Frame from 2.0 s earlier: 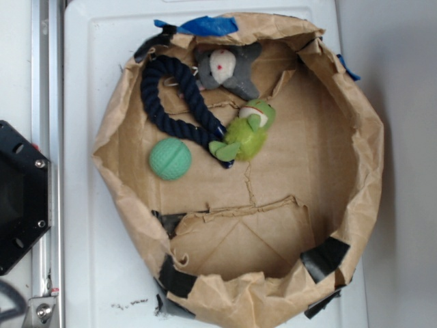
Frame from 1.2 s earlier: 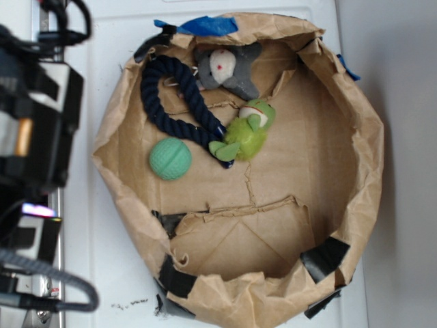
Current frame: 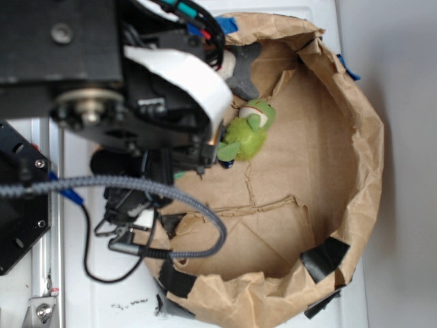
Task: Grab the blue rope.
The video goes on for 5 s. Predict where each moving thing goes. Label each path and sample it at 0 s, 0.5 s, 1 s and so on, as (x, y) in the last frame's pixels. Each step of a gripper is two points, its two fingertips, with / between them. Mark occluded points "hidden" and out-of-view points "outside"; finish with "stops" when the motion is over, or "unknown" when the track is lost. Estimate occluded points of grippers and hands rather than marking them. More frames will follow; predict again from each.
green rubber ball: (170, 159) hidden (170, 159) (170, 159) (170, 159) (173, 159) (177, 160) (179, 156) (180, 154) (170, 175) (161, 196)
green plush frog: (245, 133) (245, 133) hidden hidden (245, 133) (245, 134) (246, 135) (250, 136) (251, 136) (257, 143) (263, 150)
robot's right gripper: (177, 124)/(154, 204) (210, 123)/(191, 196) (240, 120)/(223, 182) (238, 121)/(223, 180) (228, 119)/(213, 177) (230, 124)/(218, 179) (232, 122)/(220, 176) (230, 122)/(220, 165) (229, 124)/(221, 160) (229, 121)/(221, 158) (229, 132)/(226, 158)

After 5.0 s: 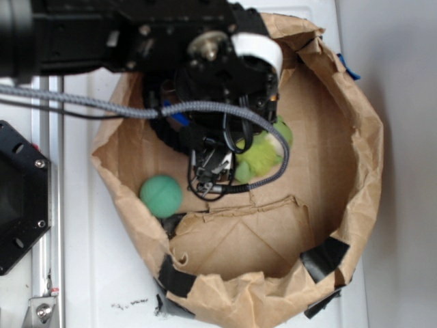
green rubber ball: (161, 196) (158, 195) (158, 195) (158, 195) (157, 195) (162, 196) (171, 196) (167, 197) (155, 196) (158, 191) (157, 192)
robot's right gripper: (229, 132)/(226, 158) (222, 139)/(220, 159) (229, 113)/(223, 154) (216, 110)/(196, 171) (206, 130)/(181, 186) (212, 140)/(188, 193) (227, 137)/(206, 189) (223, 139)/(201, 192) (203, 136)/(178, 189) (208, 126)/(185, 178) (201, 127)/(179, 179)

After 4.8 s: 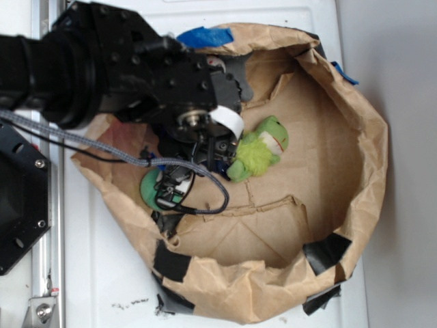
dark blue rope: (184, 119) (182, 119) (180, 118) (180, 117) (181, 115) (182, 115) (185, 115) (187, 116) (189, 118) (191, 115) (193, 111)
green rubber ball: (160, 189) (151, 195) (156, 195) (161, 194) (159, 196) (159, 198) (161, 199) (162, 198) (163, 197) (161, 176) (157, 151)
gray plush mouse: (221, 76) (220, 79) (222, 79) (223, 79) (226, 75) (227, 72) (227, 73) (230, 75) (236, 77) (239, 76) (240, 76)
robot's right gripper: (207, 125)/(184, 177) (183, 135)/(166, 190) (180, 127)/(174, 184) (186, 125)/(186, 181) (182, 124)/(185, 180) (182, 120)/(187, 177) (197, 119)/(204, 176) (201, 126)/(207, 181) (201, 127)/(203, 181) (204, 133)/(204, 174) (205, 141)/(203, 167)

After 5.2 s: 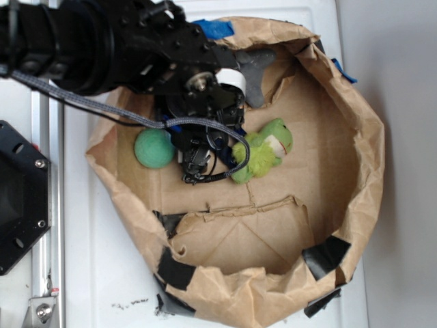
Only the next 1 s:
dark blue rope: (193, 111) (194, 103) (210, 87)
green rubber ball: (154, 148) (161, 152) (164, 157)
robot's right gripper: (204, 142)/(203, 167) (200, 131)/(200, 158) (223, 109)/(226, 143)

